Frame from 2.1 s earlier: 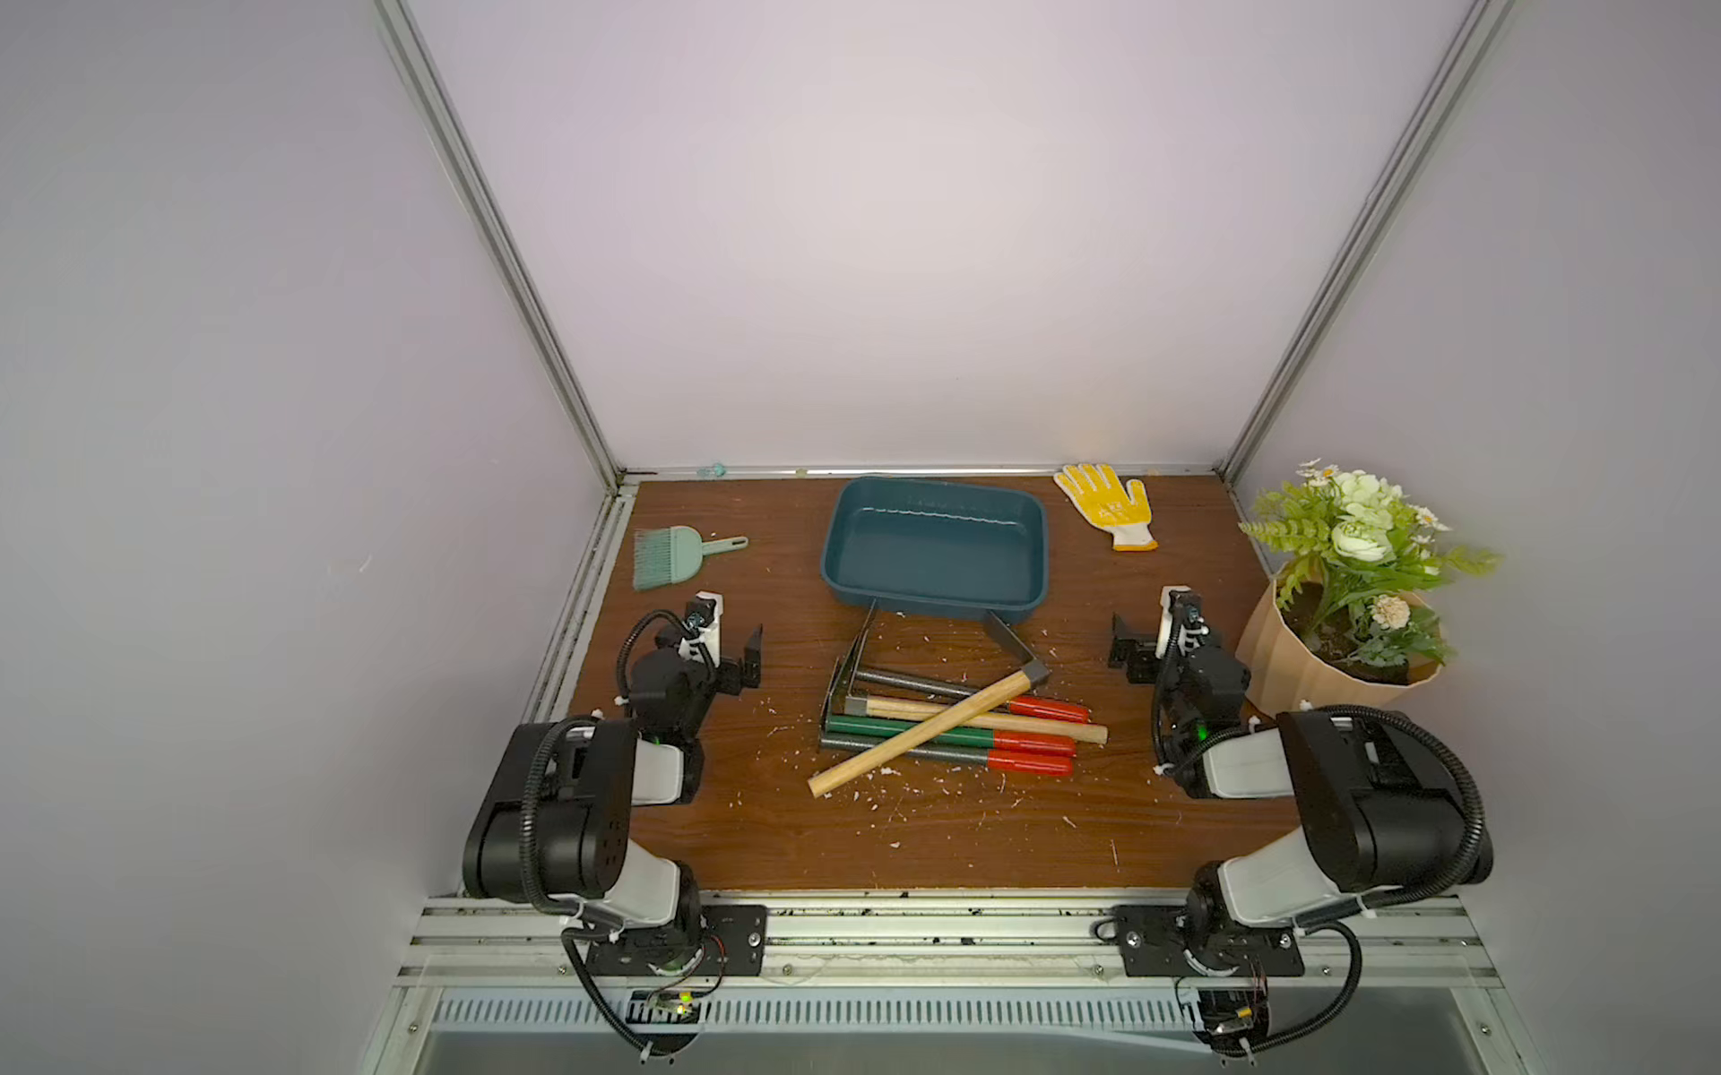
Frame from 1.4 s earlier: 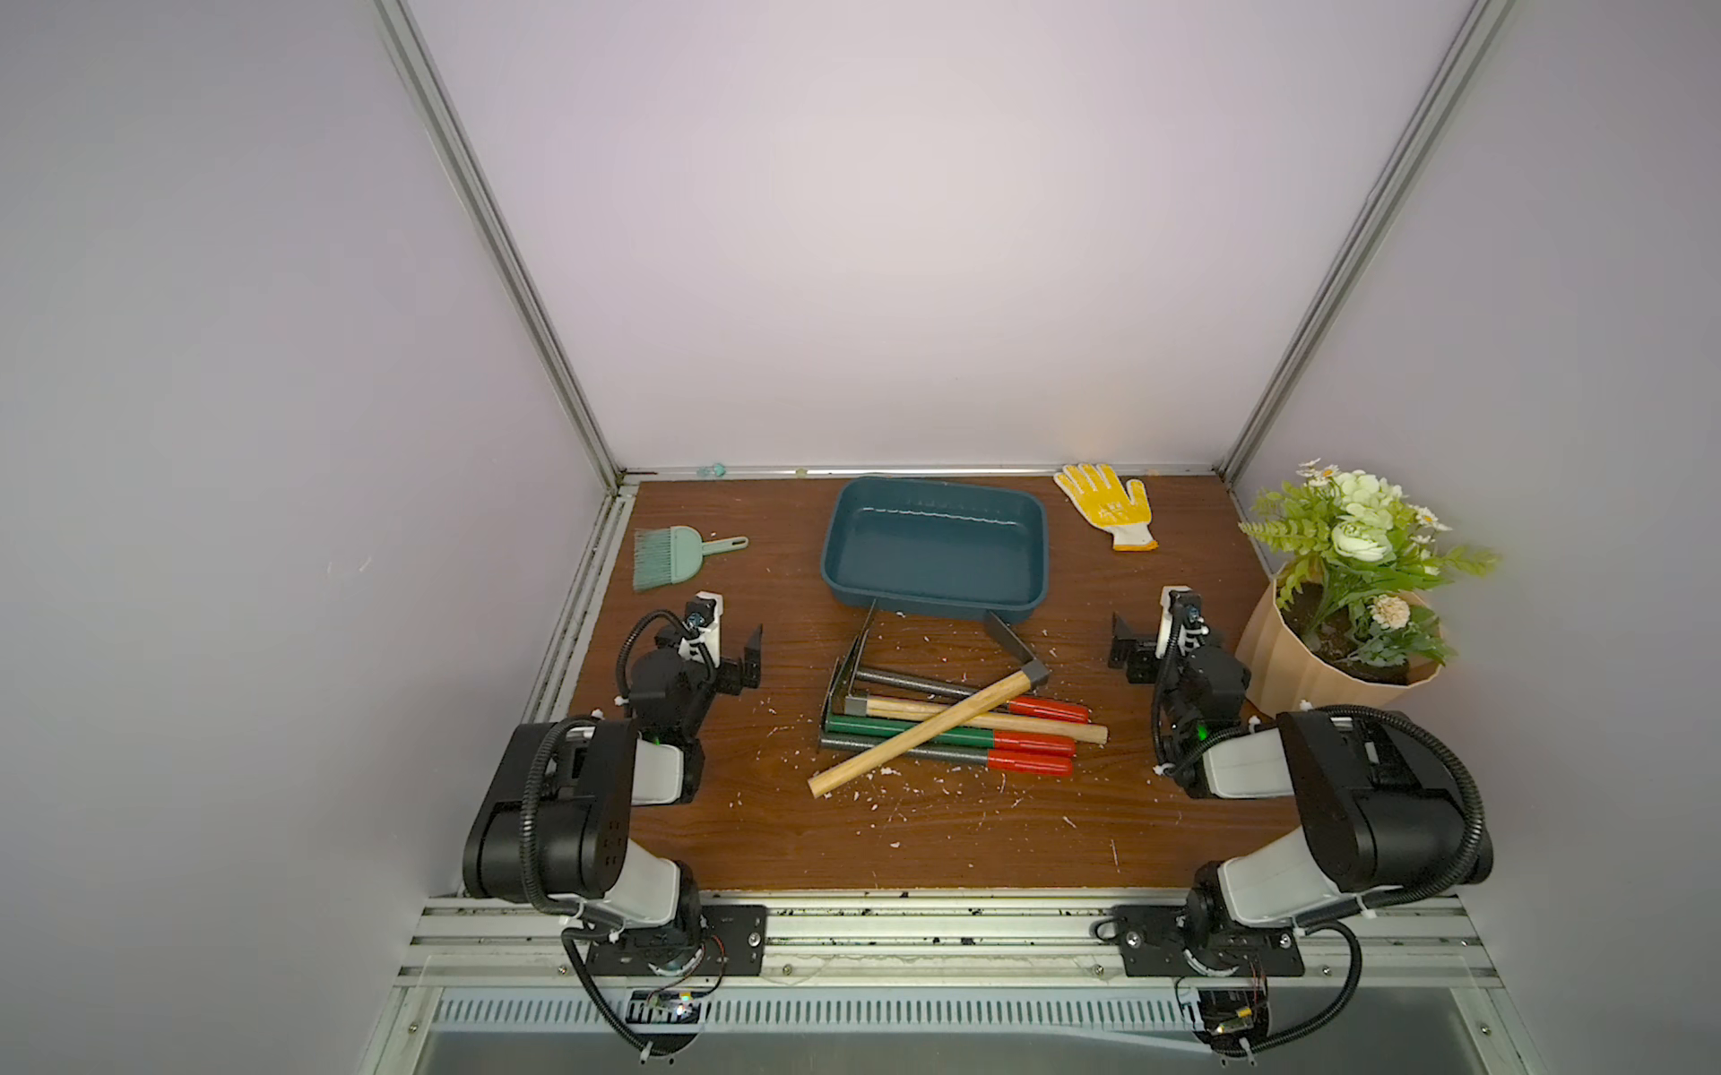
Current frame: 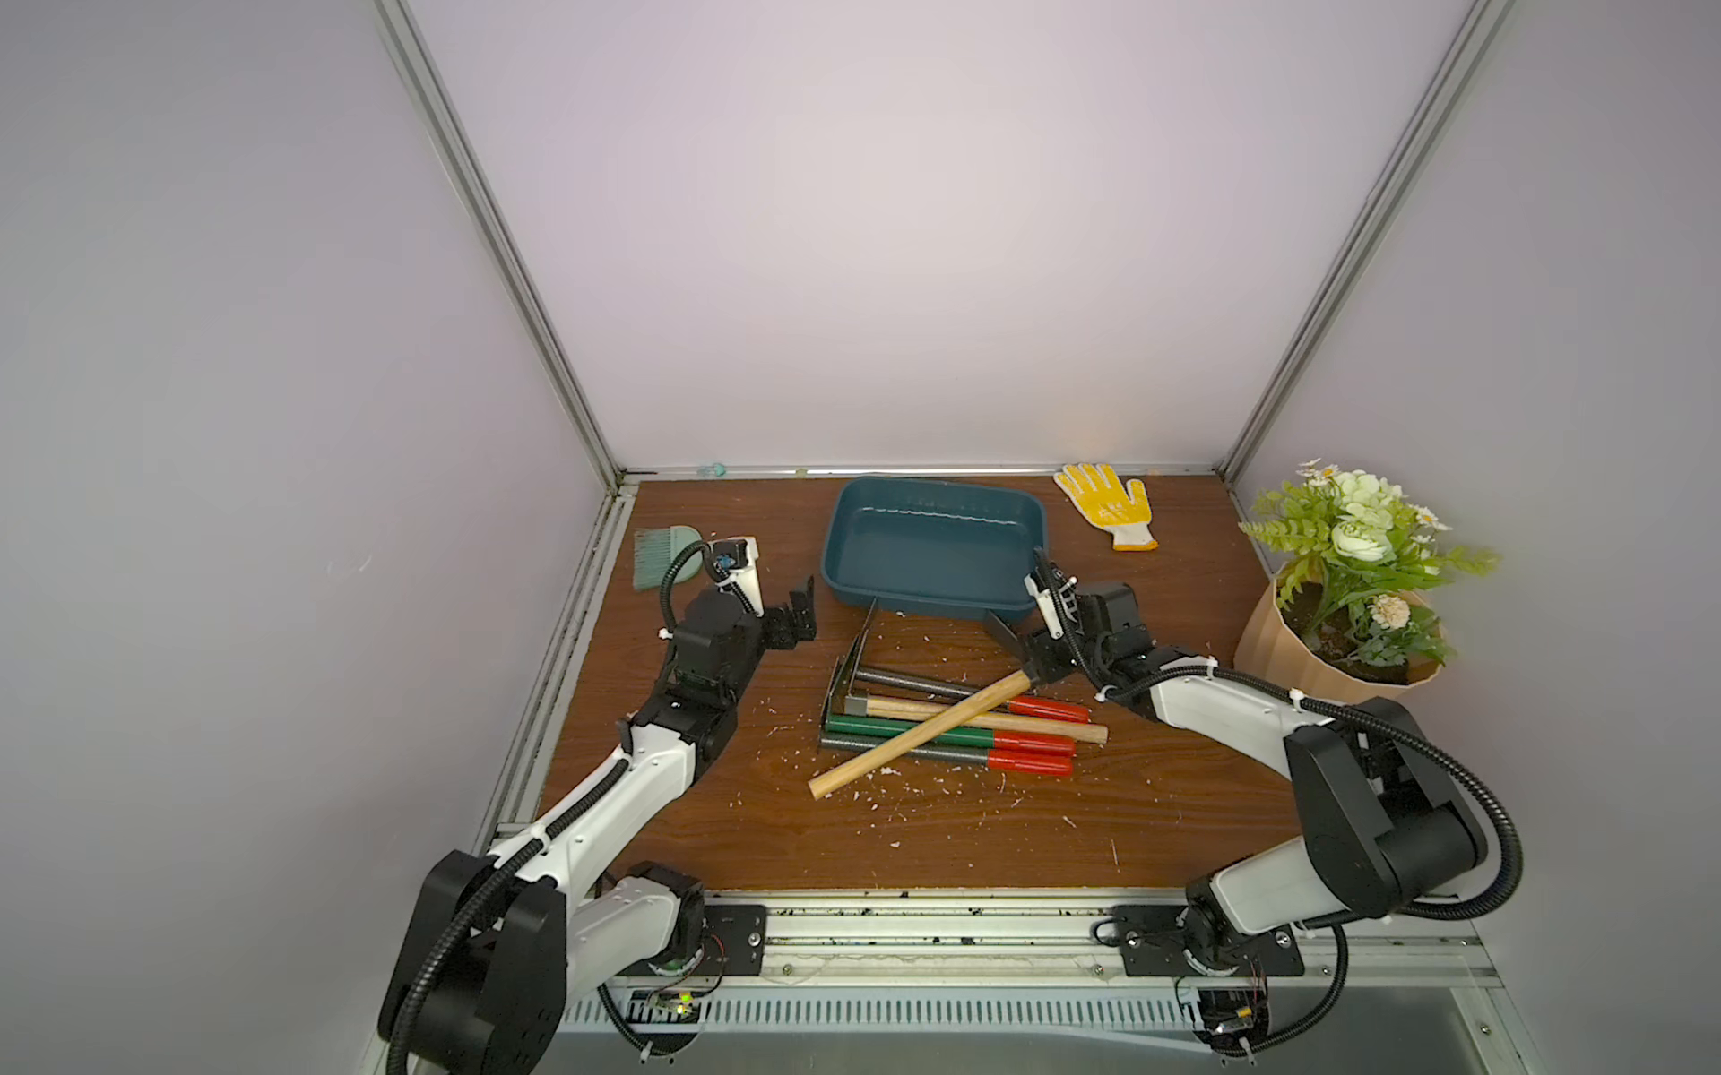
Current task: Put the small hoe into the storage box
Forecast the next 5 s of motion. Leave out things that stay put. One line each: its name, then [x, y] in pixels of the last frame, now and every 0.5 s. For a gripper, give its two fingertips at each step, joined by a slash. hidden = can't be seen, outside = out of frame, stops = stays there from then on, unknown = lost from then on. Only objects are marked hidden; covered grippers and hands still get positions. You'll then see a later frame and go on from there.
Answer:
wooden-handled hoe with dark blade: [941, 720] [941, 720] [924, 716] [919, 692] [922, 653] [926, 637] [931, 636] [930, 627] [899, 606] [879, 583] [866, 561]
robot's left gripper: [746, 578]/[809, 579] [740, 591]/[804, 588] [737, 597]/[801, 592] [756, 600]/[815, 600] [854, 567]/[904, 593] [889, 607]/[923, 636] [919, 626]/[937, 652] [933, 649]/[938, 658] [900, 623]/[909, 633] [848, 594]/[858, 605] [811, 590]/[818, 602]
robot's right gripper: [1018, 642]/[1042, 630] [1005, 646]/[1024, 637] [999, 642]/[1000, 642] [1009, 639]/[1010, 638] [1015, 570]/[1016, 569] [1013, 538]/[1014, 538] [1015, 522]/[1017, 521] [1019, 519]/[1020, 518] [1026, 538]/[1042, 527] [1018, 463]/[1043, 449] [966, 450]/[986, 437]

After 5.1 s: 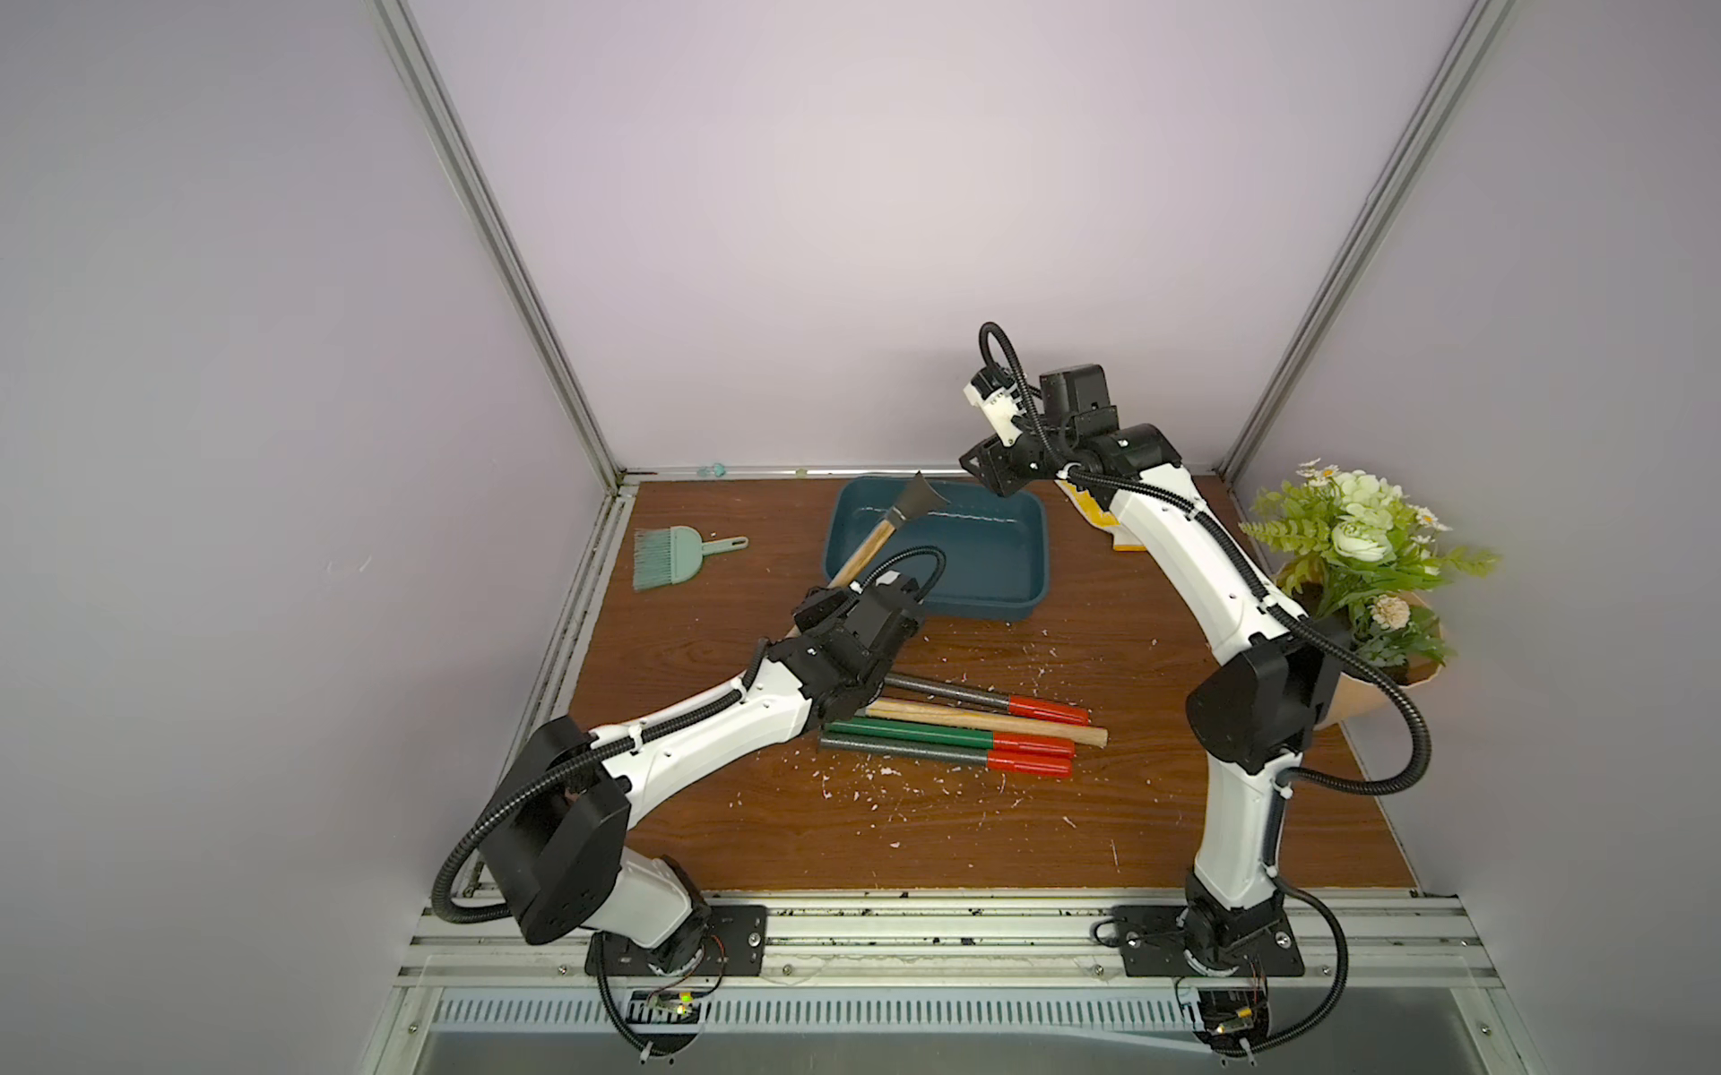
wooden-handled hoe with dark blade: [863, 556] [887, 568] [901, 576] [901, 578] [910, 560] [920, 541] stops
robot's left gripper: [816, 590]/[822, 602] [854, 600]/[857, 614] [857, 595]/[860, 608] [858, 594]/[862, 607] [851, 559]/[879, 589] [830, 540]/[876, 568] [818, 540]/[865, 567] [792, 550]/[842, 571] [797, 555]/[846, 574] [809, 565]/[856, 584] [782, 567]/[832, 576]
robot's right gripper: [962, 462]/[981, 449] [945, 471]/[962, 457] [956, 516]/[969, 504] [959, 514]/[961, 513] [974, 497]/[975, 497] [1010, 491]/[1011, 491] [1037, 512]/[1039, 512] [1026, 523]/[1027, 523] [1019, 522]/[1031, 524] [1016, 494]/[1041, 494] [949, 606]/[968, 595]

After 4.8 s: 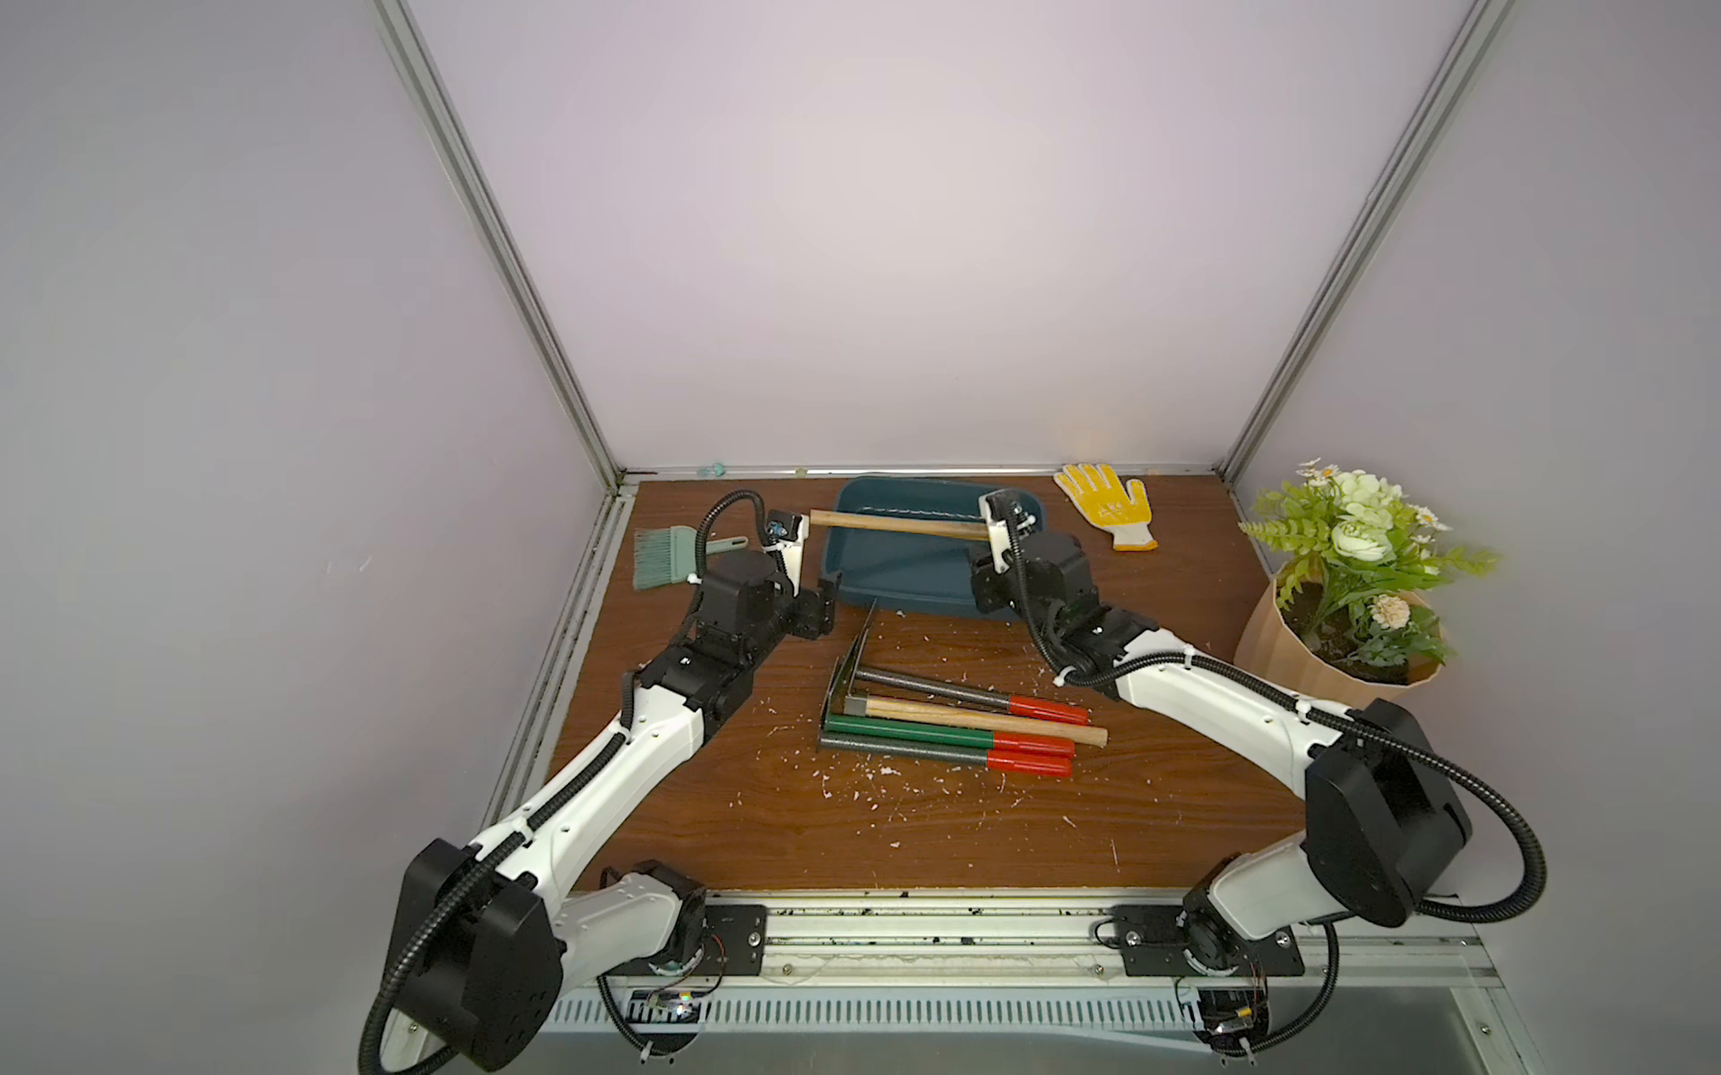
wooden-handled hoe with grey blade: [965, 718] [965, 718] [965, 718] [965, 718] [968, 718] [989, 718] [1004, 720] [1011, 720] [1029, 720] stops
robot's left gripper: [788, 563]/[837, 575] [750, 576]/[804, 576] [725, 588]/[781, 581] [728, 590]/[783, 583] stops
robot's right gripper: [969, 549]/[992, 541] [868, 637]/[889, 626] [844, 656]/[862, 653] [846, 633]/[858, 632] [852, 642]/[867, 641] [873, 640]/[892, 639] [871, 643]/[893, 641] [872, 643]/[893, 642] [880, 641]/[900, 640] [903, 633]/[931, 634] [915, 654]/[946, 656]

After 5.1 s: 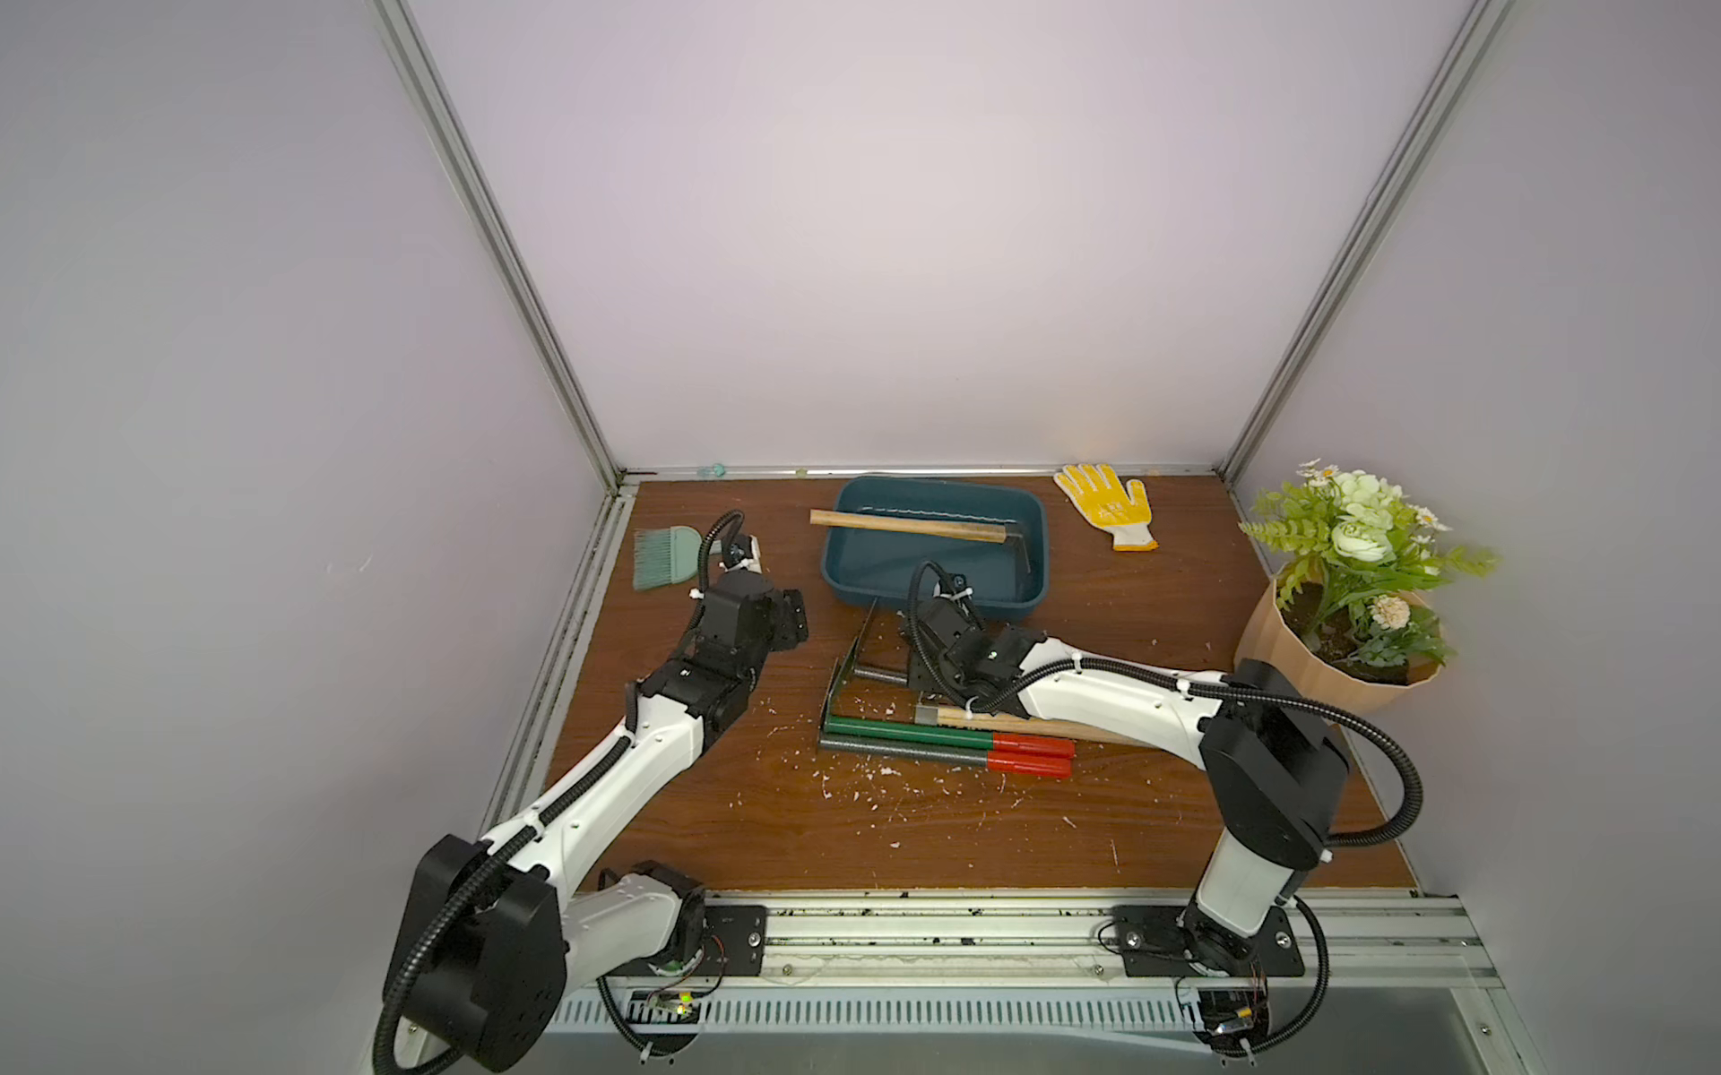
wooden-handled hoe with grey blade: [1033, 720] [1036, 717] [1047, 697] [1043, 655] [1017, 602] [965, 576] [937, 572] [928, 572] [922, 566] [908, 572] [890, 588]
robot's left gripper: [738, 596]/[792, 591] [740, 596]/[793, 591] [742, 597]/[795, 592] [778, 585]/[827, 588] [846, 599]/[888, 616] [876, 568]/[915, 590] [887, 538]/[927, 558] [896, 532]/[918, 542] [901, 527]/[917, 534] [875, 508]/[890, 512] [886, 523]/[899, 527]
robot's right gripper: [917, 655]/[948, 657] [927, 646]/[941, 648] [939, 640]/[940, 641] [967, 566]/[968, 567] [962, 501]/[962, 502] [919, 459]/[920, 460] [902, 457]/[903, 458] [897, 468]/[897, 469] [910, 452]/[918, 463] [1011, 456]/[1031, 467] [959, 480]/[979, 464]

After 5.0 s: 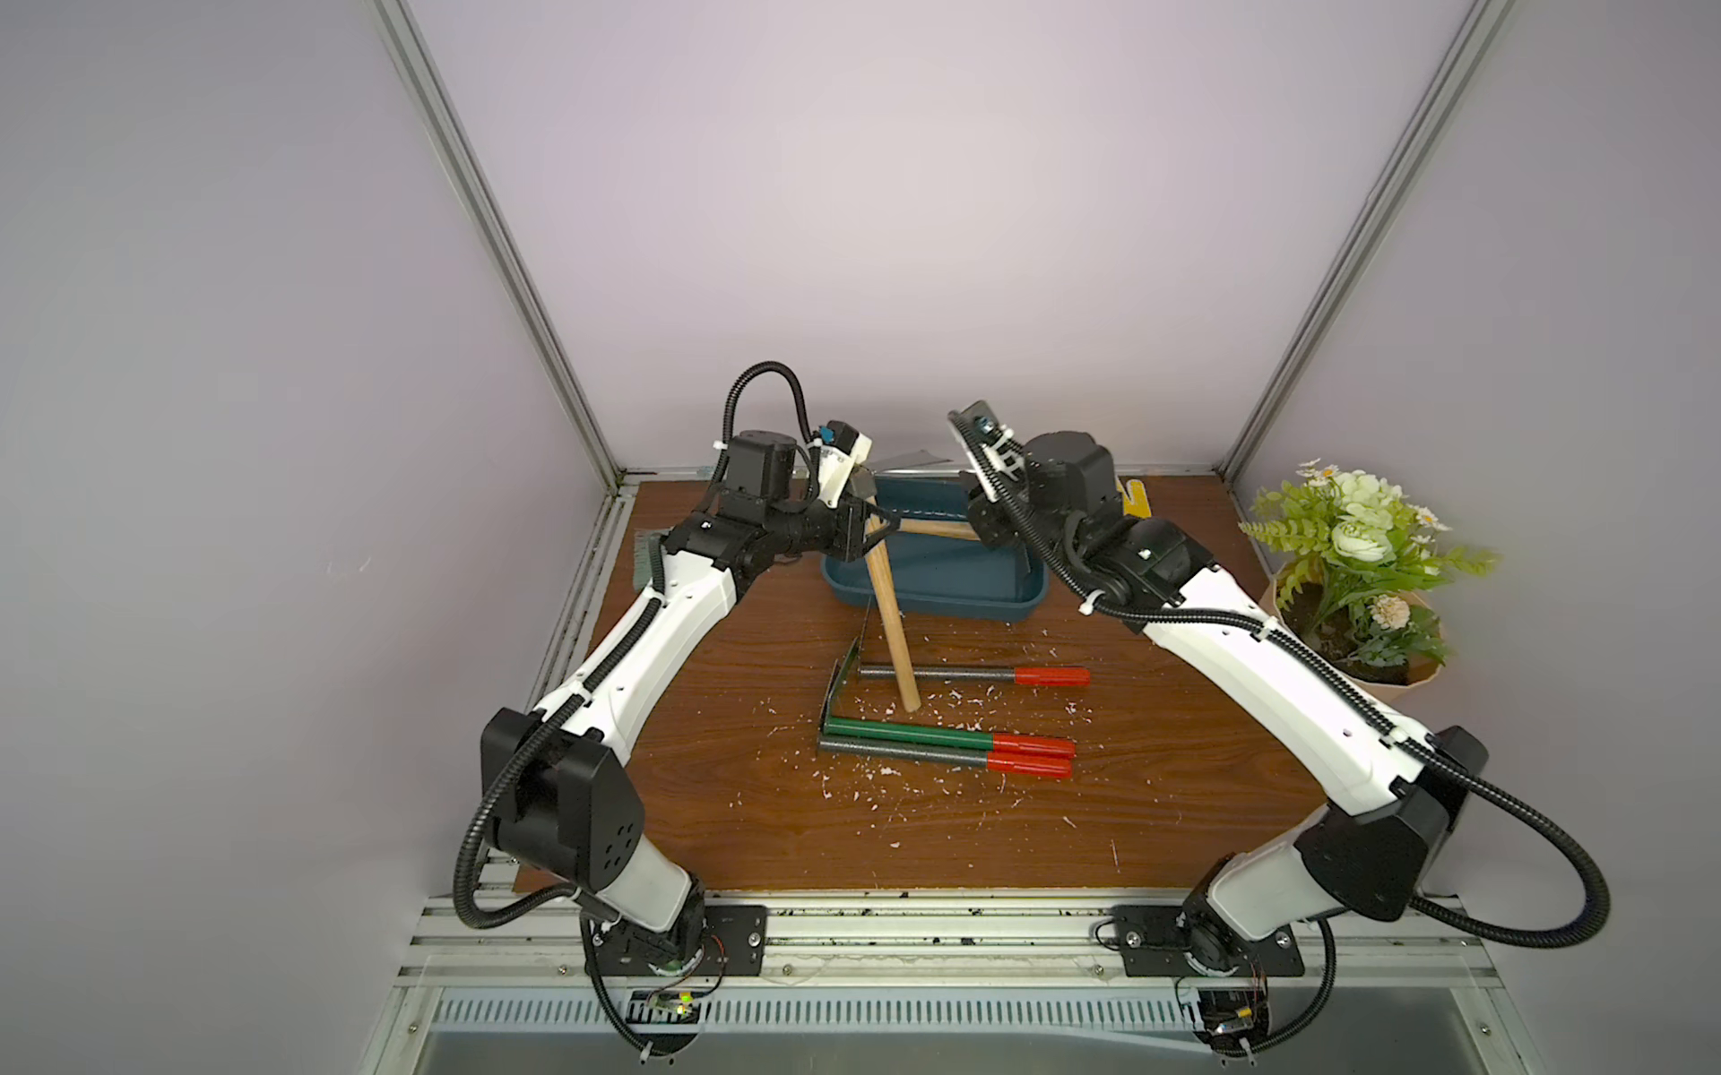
wooden-handled hoe with grey blade: [890, 586] [882, 613] [882, 613] [870, 623] [841, 622] [851, 567] [896, 492] [911, 510] stops
robot's left gripper: [884, 516]/[897, 521] [888, 547]/[899, 552] [890, 547]/[901, 553] [893, 548]/[904, 554] [884, 548]/[899, 555] [801, 501]/[851, 517] [773, 506]/[828, 513] [768, 510]/[822, 515] [769, 513]/[823, 518] [770, 519]/[821, 523] [778, 524]/[827, 527]
robot's right gripper: [964, 474]/[984, 459] [947, 495]/[963, 474] [933, 510]/[948, 486] [911, 498]/[919, 483] [925, 512]/[926, 509] [956, 508]/[957, 507] [990, 508]/[991, 508] [1005, 544]/[1007, 544] [1010, 551]/[1011, 551] stops

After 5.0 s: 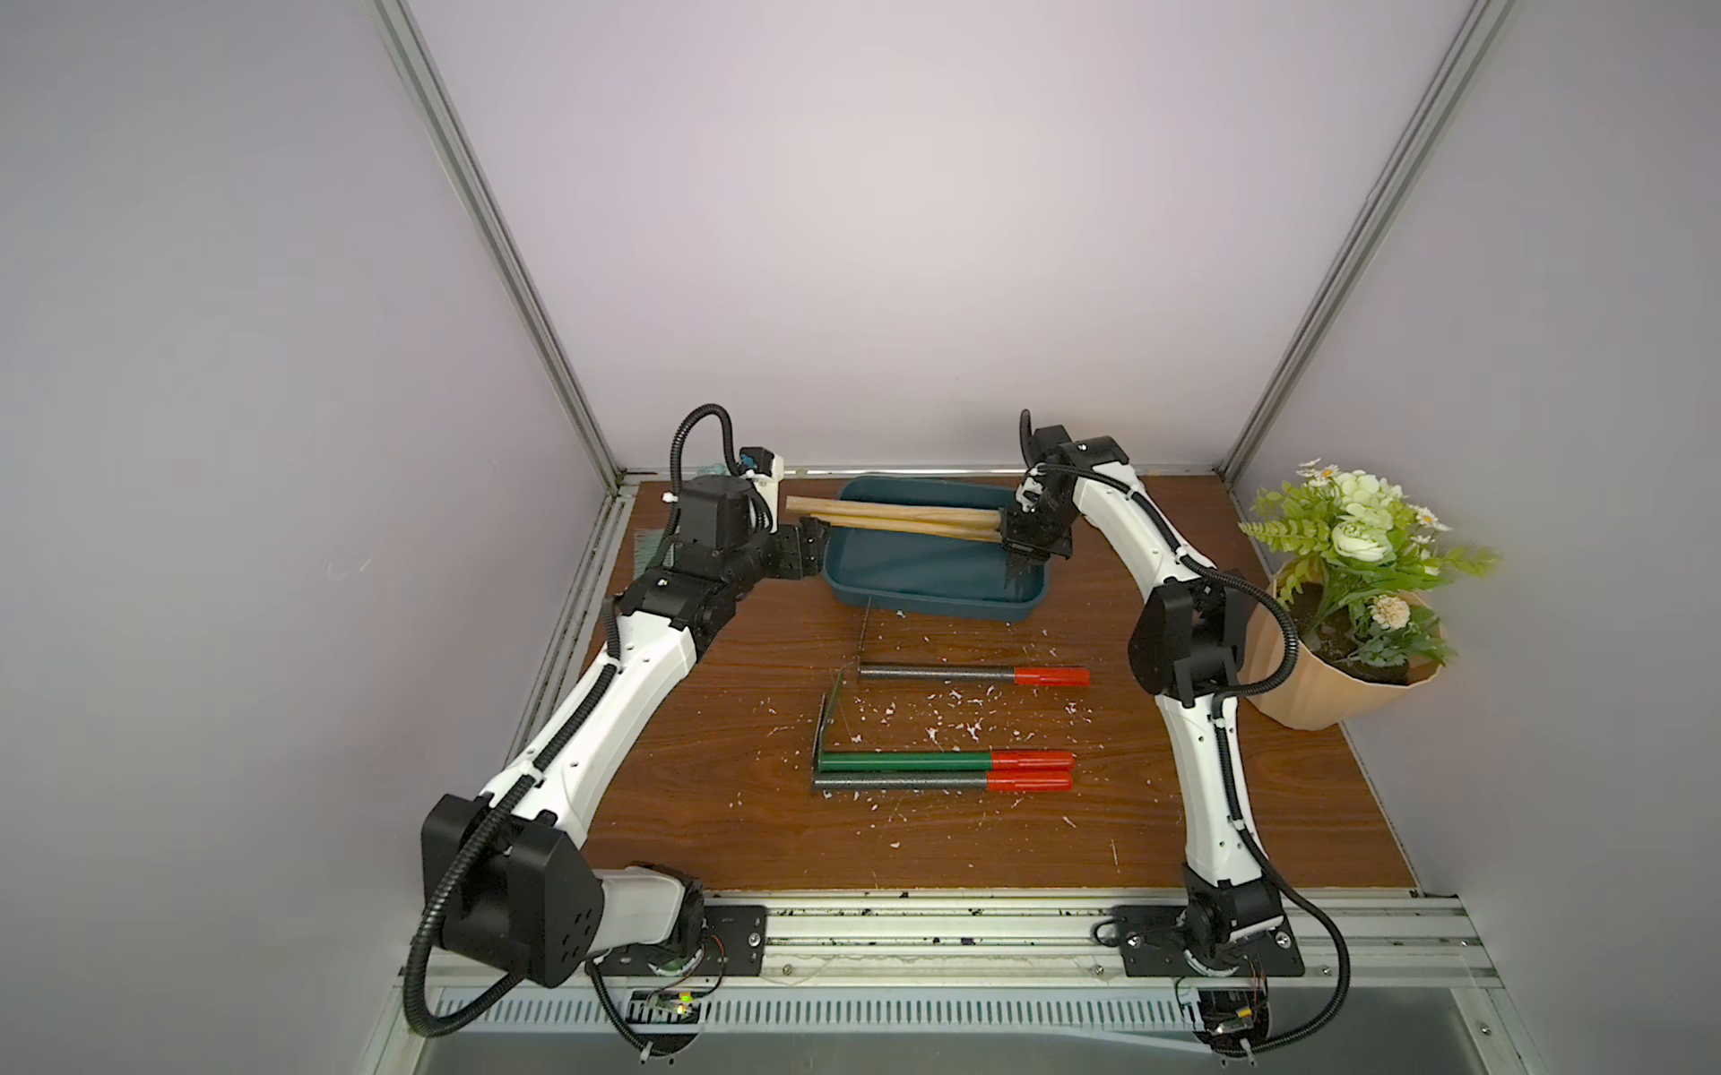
robot's left gripper: [778, 524]/[827, 527] [767, 527]/[814, 527] [765, 527]/[812, 526] [762, 528]/[809, 527] [753, 528]/[801, 527] [743, 549]/[791, 543] [725, 560]/[776, 553] [721, 567]/[771, 560] stops
robot's right gripper: [1011, 562]/[1013, 562] [1015, 577]/[1016, 577] [1013, 587]/[1014, 588] [1004, 577]/[1015, 580] [1004, 533]/[1016, 533] [882, 655]/[903, 652] [840, 614]/[861, 615] [845, 622]/[864, 622] [868, 620]/[891, 621] stops

